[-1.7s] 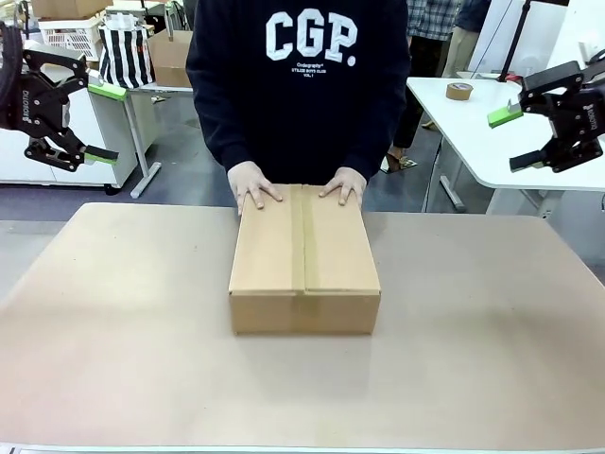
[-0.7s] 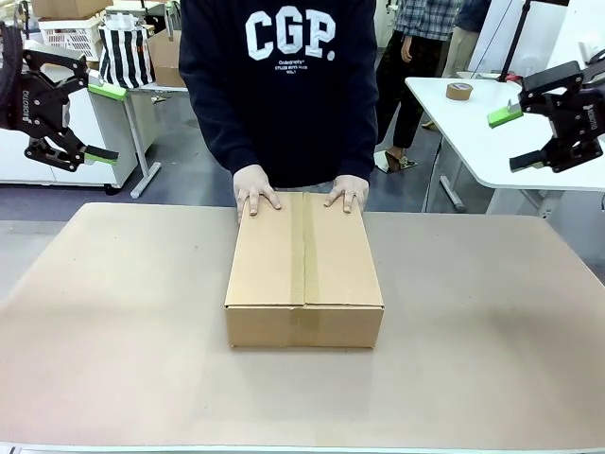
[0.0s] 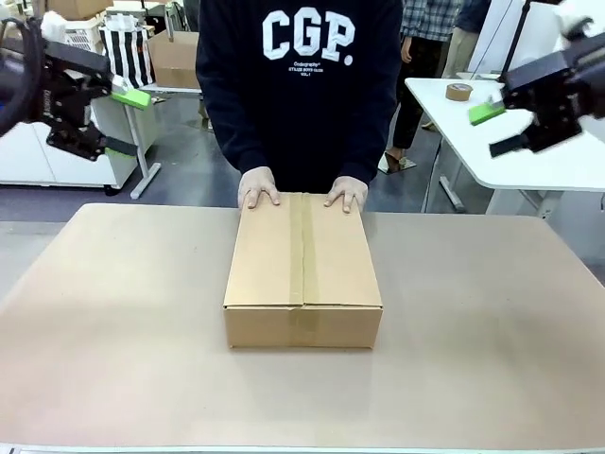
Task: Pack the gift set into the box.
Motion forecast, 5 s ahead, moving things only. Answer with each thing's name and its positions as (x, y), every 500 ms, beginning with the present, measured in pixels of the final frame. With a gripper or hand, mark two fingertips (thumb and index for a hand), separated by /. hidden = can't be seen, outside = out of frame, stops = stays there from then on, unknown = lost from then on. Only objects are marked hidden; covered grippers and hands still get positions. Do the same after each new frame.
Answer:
hand on the left: (278, 203)/(251, 207) (277, 203)/(250, 207) (277, 204)/(250, 207) (279, 204)/(251, 208) (279, 203)/(252, 206) (278, 203)/(251, 207) (276, 202)/(251, 205) (277, 202)/(251, 205) (277, 203)/(251, 206) (277, 203)/(251, 207) (288, 196)/(268, 201)
robot's left gripper: (150, 104)/(139, 148) (173, 99)/(163, 104) (173, 118)/(175, 120) (150, 221)/(187, 214) (233, 197)/(224, 170) (239, 217)/(240, 189) (251, 284)/(261, 249) (260, 280)/(266, 243) (262, 273)/(266, 239) stops
robot's right gripper: (488, 151)/(468, 118) (445, 136)/(450, 149) (436, 135)/(448, 161) (380, 152)/(381, 178) (346, 204)/(347, 224) (348, 208)/(346, 231) (337, 246)/(336, 274) (331, 243)/(329, 272) stops

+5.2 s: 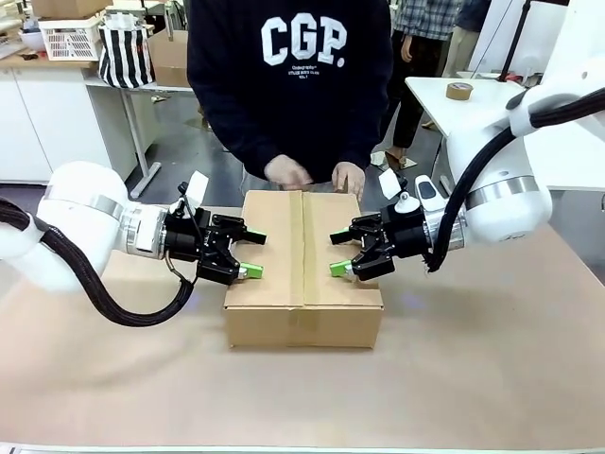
roll of brown packing tape: (459, 91) (459, 91) (459, 91) (462, 95) (403, 105) (323, 122) (307, 138) (303, 148) (301, 155) (303, 185) (302, 191)
hand on the left: (310, 181)/(302, 188) outside outside outside (333, 139)/(332, 152) (322, 98)/(324, 112) (312, 124)/(316, 139) (306, 178)/(312, 194) (299, 253)/(305, 268) (310, 326)/(319, 341) (307, 340)/(315, 356)
hand on the right: (335, 188)/(340, 191) (362, 157)/(367, 163) (444, 82)/(454, 78) (450, 91)/(465, 85) (395, 95)/(402, 105) (323, 104)/(324, 127) (308, 113)/(316, 137) (302, 122)/(300, 141) (301, 134)/(275, 140) (302, 179)/(282, 171) (300, 188)/(281, 178)

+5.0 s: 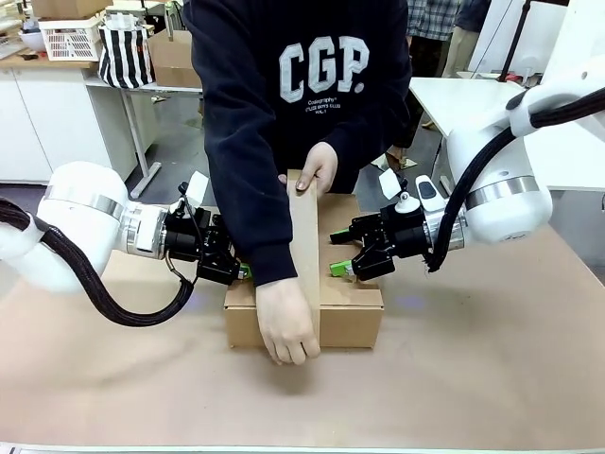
roll of brown packing tape: (302, 191) (302, 192) (301, 184) (300, 174) (301, 172) (300, 175) (299, 184) (300, 191) (318, 185) (336, 187) (374, 191)
hand on the left: (307, 340)/(315, 356) (319, 314)/(317, 331) (334, 213)/(338, 234) (304, 168)/(312, 196) (303, 168)/(309, 195) (302, 175)/(308, 199) (303, 186)/(308, 207) (305, 189)/(311, 208) (303, 193)/(312, 210) (309, 196)/(320, 211) (266, 191)/(253, 207)
hand on the right: (300, 188)/(281, 178) (299, 189)/(283, 179) (300, 172)/(286, 173) (298, 156)/(296, 169) (298, 158)/(299, 170) (298, 167)/(302, 176) (299, 180)/(306, 186) (301, 184)/(310, 190) (315, 175)/(302, 174) (331, 174)/(323, 178) (370, 196)/(377, 198)

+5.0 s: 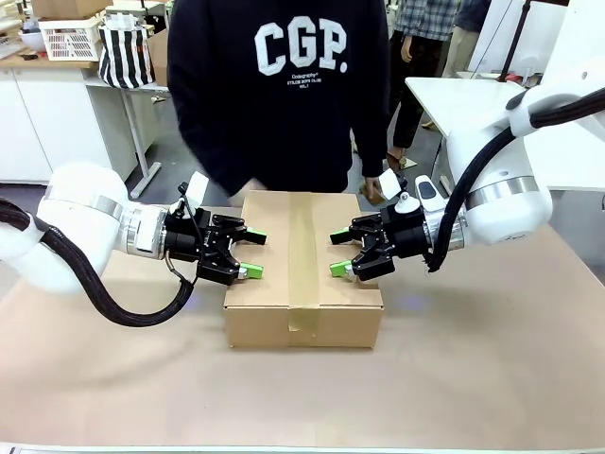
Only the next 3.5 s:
roll of brown packing tape: (374, 191) (365, 201) (368, 210) (372, 210) (376, 211) (374, 209) (372, 201) (374, 198)
hand on the left: (266, 191)/(253, 207) (208, 206)/(199, 220) (218, 211)/(213, 224) (226, 211)/(220, 224) (233, 211)/(227, 224) (233, 208)/(227, 220) (227, 203)/(223, 212) (226, 202)/(221, 208)
hand on the right: (370, 196)/(377, 198) (359, 201)/(368, 202) (362, 209)/(370, 214) (366, 210)/(374, 215) (371, 211)/(379, 215) (371, 210)/(379, 214) (371, 206)/(379, 208) (372, 201)/(381, 202)
robot's left gripper: (263, 273)/(267, 239) (263, 273)/(267, 239) (263, 273)/(267, 239) (265, 253)/(269, 221) (232, 201)/(242, 177) (132, 172)/(144, 186) (114, 179)/(131, 194) (120, 179)/(135, 194)
robot's right gripper: (330, 242)/(330, 270) (330, 242)/(330, 270) (330, 242)/(330, 270) (342, 227)/(341, 253) (389, 188)/(384, 205) (485, 204)/(518, 191) (494, 224)/(531, 210) (493, 219)/(530, 205)

